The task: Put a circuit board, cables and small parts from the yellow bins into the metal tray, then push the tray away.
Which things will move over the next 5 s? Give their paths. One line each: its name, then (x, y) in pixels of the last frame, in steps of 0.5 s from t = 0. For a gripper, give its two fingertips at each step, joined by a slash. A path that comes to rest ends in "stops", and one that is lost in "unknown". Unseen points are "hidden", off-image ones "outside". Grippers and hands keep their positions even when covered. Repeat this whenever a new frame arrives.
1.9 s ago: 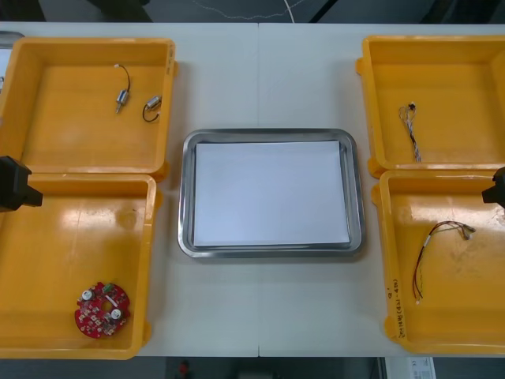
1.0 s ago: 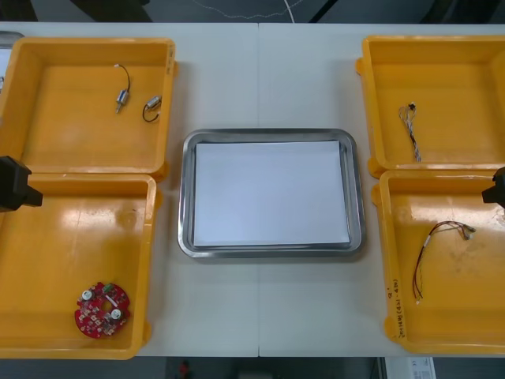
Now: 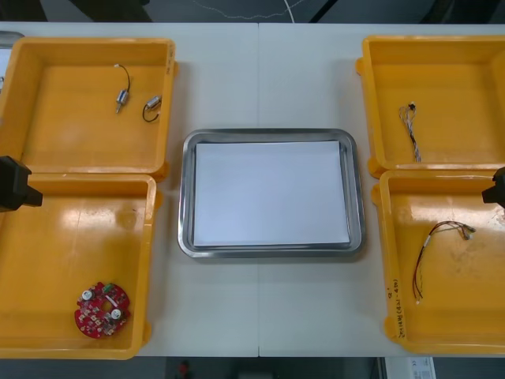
robot's left gripper: (38, 202)/(6, 207) (38, 202)/(6, 207) (38, 202)/(6, 207) (38, 207)/(6, 212) (41, 218)/(10, 220) (29, 251)/(3, 240) (58, 266)/(35, 251) (76, 287)/(56, 270) (95, 297)/(78, 280) (98, 300)/(81, 283) (99, 301)/(82, 284)
robot's right gripper: (484, 199)/outside (484, 199)/outside (484, 199)/outside (484, 199)/outside (485, 198)/outside (478, 200)/outside (468, 212)/(498, 216) (445, 252)/(473, 260) (438, 262)/(468, 270) (425, 248)/(452, 257) (420, 238)/(445, 248)

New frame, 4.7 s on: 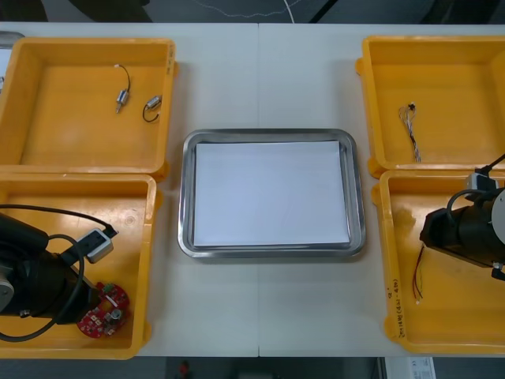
red round circuit board: (102, 310) (102, 310) (102, 310) (102, 310) (98, 298) (75, 274) (66, 248) (93, 220) (136, 203) (181, 196) (208, 203)
red, black and yellow cable: (432, 245) (432, 245) (432, 245) (432, 245) (432, 245) (432, 247) (442, 246) (470, 231) (496, 211) (503, 195) (501, 193)
robot's left gripper: (98, 301)/(81, 284) (100, 301)/(83, 284) (102, 302)/(86, 285) (97, 296)/(91, 291) (92, 289)/(87, 284) (63, 261)/(57, 256) (58, 232)/(51, 226) (82, 201)/(76, 195) (133, 189)/(127, 182) (181, 181)/(176, 174) (206, 194)/(201, 187)
robot's right gripper: (423, 239)/(449, 248) (418, 236)/(442, 246) (413, 238)/(436, 249) (412, 243)/(436, 254) (412, 241)/(435, 252) (422, 252)/(422, 252) (441, 259)/(442, 259) (460, 224)/(460, 224) (493, 211)/(494, 211) outside (502, 204)/(503, 204)

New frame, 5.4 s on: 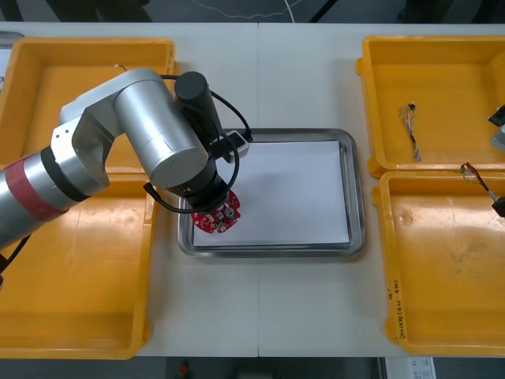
red, black and yellow cable: (495, 200) (492, 201) (492, 201) (485, 200) (478, 199) (413, 198) (359, 211) (334, 218) (310, 226) (303, 227) (301, 227)
robot's left gripper: (211, 197)/(206, 191) (214, 204)/(209, 198) (219, 209)/(208, 197) (222, 211)/(205, 195) (208, 194)/(189, 179) (177, 161)/(155, 149) (142, 131)/(117, 124) (121, 113)/(98, 105) (115, 98)/(93, 91) (130, 99)/(108, 94) (134, 95)/(112, 90)
robot's right gripper: (495, 208)/(495, 207) (492, 210)/(493, 209) (492, 210)/(493, 210) (492, 210)/(492, 210) (476, 205)/(477, 204) (417, 204)/(417, 203) (361, 212)/(361, 211) (319, 209)/(319, 208) (296, 221)/(296, 220) (300, 229)/(300, 228) (298, 238)/(297, 213)

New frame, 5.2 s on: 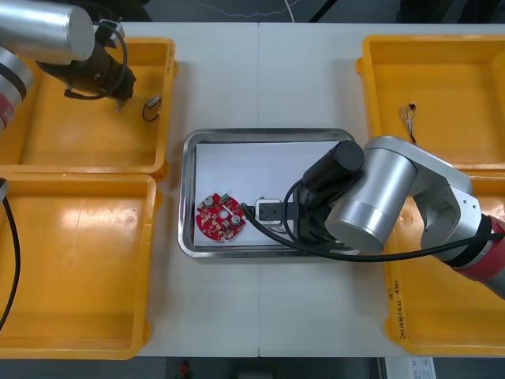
small silver motor with wire: (123, 93) (123, 93) (123, 93) (123, 93) (124, 93) (125, 93) (125, 94) (121, 90) (121, 87) (152, 99) (190, 116)
robot's left gripper: (132, 95)/(111, 90) (131, 102)/(110, 97) (133, 106)/(112, 102) (136, 100)/(115, 96) (138, 101)/(117, 97) (133, 103)/(123, 101) (132, 103)/(126, 102) (129, 99)/(122, 97) (128, 97)/(121, 94) (147, 102)/(141, 97) (197, 126)/(189, 123)
robot's right gripper: (298, 235)/(297, 210) (297, 226)/(297, 201) (330, 196)/(336, 171) (373, 133)/(387, 107) (423, 98)/(446, 76) (451, 97)/(477, 83) (441, 103)/(466, 95) (427, 115)/(451, 112) (412, 119)/(435, 118) (411, 133)/(433, 132) (402, 144)/(424, 144)

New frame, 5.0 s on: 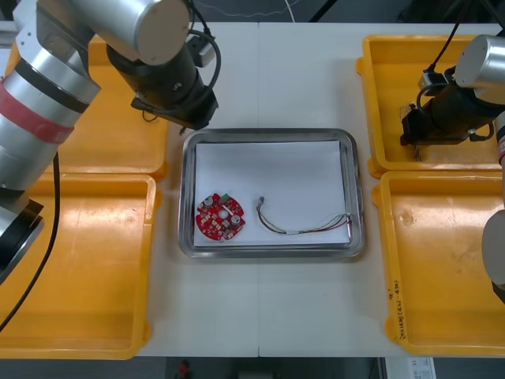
small silver motor with wire: (190, 116) (203, 135) (214, 152) (218, 157) (221, 162) stops
grey twisted cable: (410, 129) (412, 129) (416, 126) (431, 109) (446, 93) (418, 80) (358, 92) (320, 121) (303, 156) (298, 169) (299, 169)
robot's left gripper: (197, 126)/(189, 123) (218, 148)/(211, 145) (221, 162)/(213, 159) (229, 168)/(207, 161) (229, 169)/(207, 161) (220, 150)/(197, 144) (194, 124)/(172, 116) (168, 97)/(149, 85) (158, 84)/(139, 75) (151, 87)/(134, 76) (151, 90)/(134, 80)
robot's right gripper: (402, 144)/(424, 144) (411, 146)/(415, 146) (417, 143)/(417, 143) (431, 127)/(431, 127) (447, 103)/(448, 103) (423, 86)/(424, 85) (362, 105)/(363, 105) (324, 124)/(324, 124) (307, 163)/(307, 162) (301, 176)/(301, 171) (303, 183)/(305, 160)

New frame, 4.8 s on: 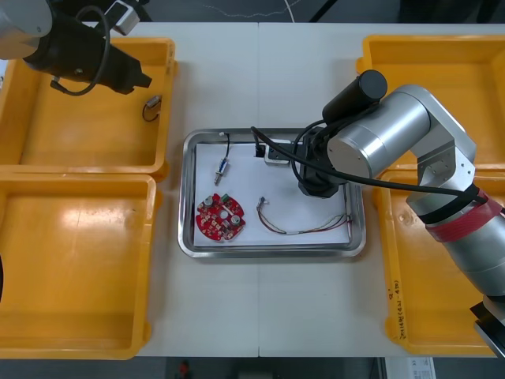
small silver motor with curled wire: (152, 106) (152, 106) (152, 106) (152, 106) (152, 106) (152, 105) (149, 103) (141, 98) (133, 94) (141, 96) (153, 100)
robot's left gripper: (151, 84)/(134, 74) (149, 96)/(132, 87) (153, 105)/(136, 95) (160, 108)/(144, 98) (164, 111)/(148, 102) (158, 108)/(153, 105) (158, 107)/(153, 105) (148, 108)/(143, 106) (134, 102)/(129, 99) (136, 91)/(132, 88) (146, 96)/(141, 92)
robot's right gripper: (303, 183)/(305, 159) (306, 179)/(308, 155) (305, 173)/(308, 148) (304, 173)/(305, 158) (304, 167)/(304, 166) (303, 176)/(304, 157) (301, 185)/(303, 159) (330, 175)/(339, 149) (382, 169)/(407, 154) (451, 171)/(482, 165) (480, 198)/outside

